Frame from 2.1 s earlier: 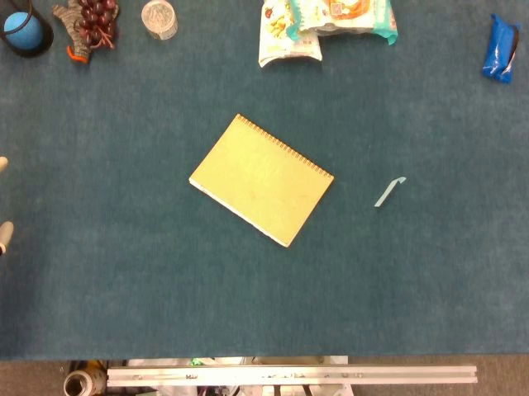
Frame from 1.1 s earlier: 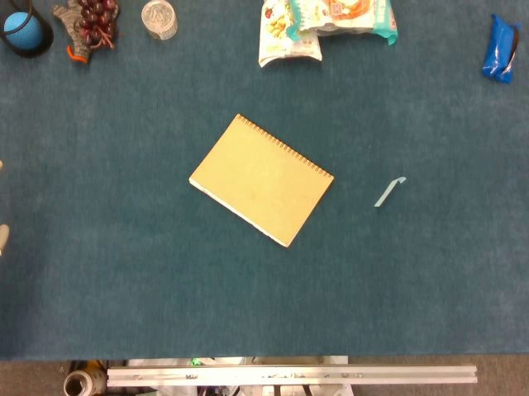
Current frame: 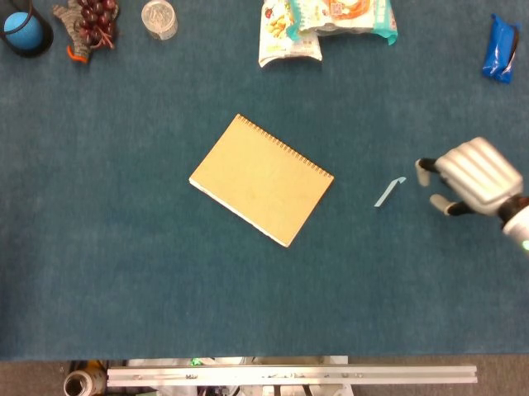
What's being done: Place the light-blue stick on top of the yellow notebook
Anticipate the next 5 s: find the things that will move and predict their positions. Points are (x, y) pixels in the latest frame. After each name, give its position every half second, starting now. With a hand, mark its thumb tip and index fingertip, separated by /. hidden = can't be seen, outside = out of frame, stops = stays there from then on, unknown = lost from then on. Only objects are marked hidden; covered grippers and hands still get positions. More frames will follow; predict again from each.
light-blue paper strip: (389, 191) (389, 191) (389, 191) (387, 192) (386, 193) (364, 186) (323, 184) (283, 190) (274, 194) (273, 187) (278, 186)
right robot hand: (432, 198)/(424, 184) (407, 205)/(400, 193) (395, 202)/(387, 192) (387, 196)/(383, 192) (384, 196)/(381, 193) (362, 189)/(360, 186) (320, 185)/(318, 180) (279, 190)/(277, 185) (269, 197)/(267, 190) (279, 200)/(272, 180) (287, 200)/(281, 179)

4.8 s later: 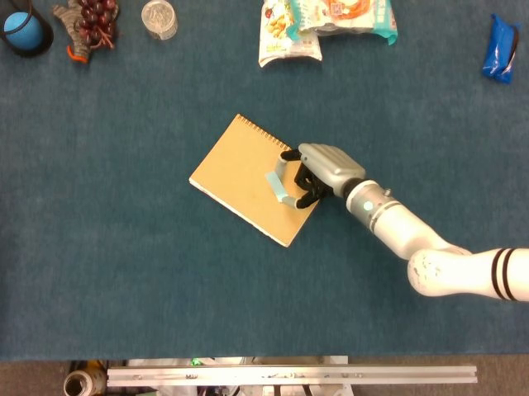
left robot hand: outside outside outside outside (74, 207)/(107, 160) (87, 206)/(122, 161) (89, 207)/(123, 159) (84, 208)/(116, 160) stops
right robot hand: (283, 199)/(278, 177) (293, 201)/(285, 181) (305, 190)/(295, 167) (339, 162)/(329, 139) (423, 131)/(403, 111) (419, 152)/(391, 138) (350, 187)/(326, 183) (313, 192)/(291, 191) (305, 199)/(284, 198) (304, 205)/(283, 204) (304, 209)/(283, 208)

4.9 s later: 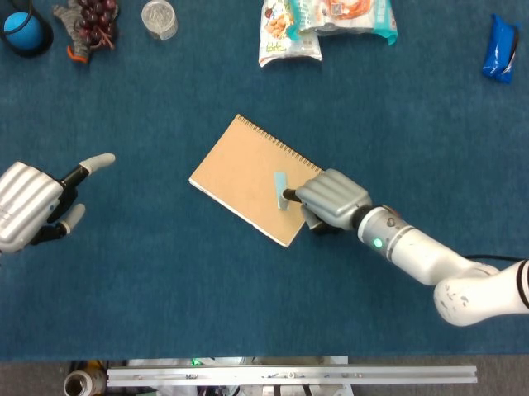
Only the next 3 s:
left robot hand: (82, 206)/(113, 158) (81, 207)/(112, 157) (81, 207)/(112, 157) (81, 207)/(112, 157) (81, 206)/(112, 156) (65, 201)/(92, 147) (35, 191)/(53, 134)
right robot hand: (303, 208)/(283, 207) (305, 211)/(283, 211) (305, 211)/(284, 210) (307, 210)/(287, 209) (316, 206)/(296, 202) (359, 177)/(334, 167) (453, 140)/(425, 118)

